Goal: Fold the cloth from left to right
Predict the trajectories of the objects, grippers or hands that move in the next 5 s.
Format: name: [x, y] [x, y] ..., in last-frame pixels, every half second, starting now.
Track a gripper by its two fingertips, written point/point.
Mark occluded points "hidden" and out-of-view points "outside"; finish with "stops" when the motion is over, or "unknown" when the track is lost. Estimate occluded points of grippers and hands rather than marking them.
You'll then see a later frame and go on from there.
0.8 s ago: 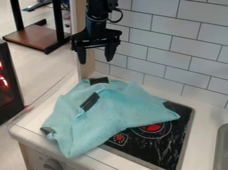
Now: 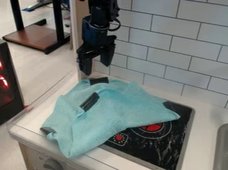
light blue cloth with black tape: [102, 113] [102, 113] [102, 113] [102, 113] [102, 113] [102, 113] [102, 113] [101, 109] [100, 104] [99, 107] [99, 117]
black robot gripper: [88, 75]/[107, 66] [92, 80]/[105, 68] [95, 83]/[104, 71] [99, 85]/[106, 74] [102, 86]/[107, 76] [101, 86]/[104, 81] [100, 85]/[103, 82] [99, 75]/[102, 73] [96, 64]/[99, 62] [94, 75]/[97, 73] [98, 104]/[101, 101]

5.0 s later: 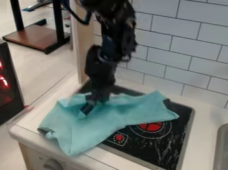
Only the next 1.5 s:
black robot gripper: [98, 104]/[101, 101] [101, 118]/[104, 114] [103, 116]/[107, 107] [104, 114]/[110, 101]

